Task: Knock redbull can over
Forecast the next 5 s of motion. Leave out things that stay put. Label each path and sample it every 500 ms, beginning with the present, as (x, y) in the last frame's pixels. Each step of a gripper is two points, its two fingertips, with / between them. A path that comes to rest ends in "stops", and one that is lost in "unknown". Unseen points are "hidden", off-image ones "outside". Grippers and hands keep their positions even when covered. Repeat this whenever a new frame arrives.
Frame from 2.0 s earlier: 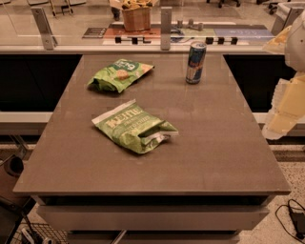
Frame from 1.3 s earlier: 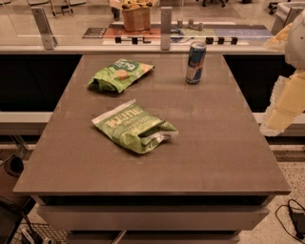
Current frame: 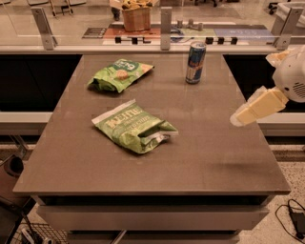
robot gripper: (234, 121)/(267, 58) (279, 75)/(296, 24) outside outside (280, 45)/(303, 6) (253, 53)/(294, 11) (231, 53)/(279, 10) (216, 52)/(269, 11) (208, 53)/(260, 16) (202, 56)/(251, 23) (192, 64)/(236, 37)

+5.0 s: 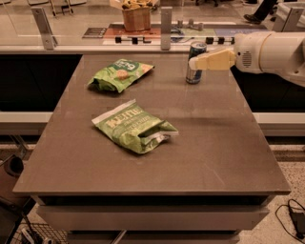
blue and silver Red Bull can: (195, 63) (195, 63) (195, 63) (195, 63) (195, 63) (195, 63) (195, 63) (194, 63) (192, 63) stops
robot gripper: (192, 64)/(236, 37) (187, 71)/(227, 45) (185, 76)/(221, 50) (184, 76)/(219, 50) (181, 76)/(215, 51) (177, 74)/(212, 51) (176, 73)/(211, 51) (179, 69)/(200, 53) (183, 65)/(191, 58) stops

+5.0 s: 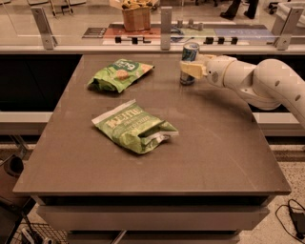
blue and silver Red Bull can: (189, 64) (192, 62) (197, 62) (204, 62) (210, 62) (213, 65) (213, 70) (210, 73) (204, 75) (196, 76) (191, 80)
robot gripper: (181, 64)/(189, 58) (184, 64)/(191, 57) (188, 64)/(195, 57) (194, 65)/(200, 57) (200, 65)/(204, 58) (203, 69)/(207, 62) (203, 75)/(207, 67) (200, 80)/(205, 72) (194, 82)/(199, 74) (187, 83)/(192, 75) (182, 87)/(187, 79)

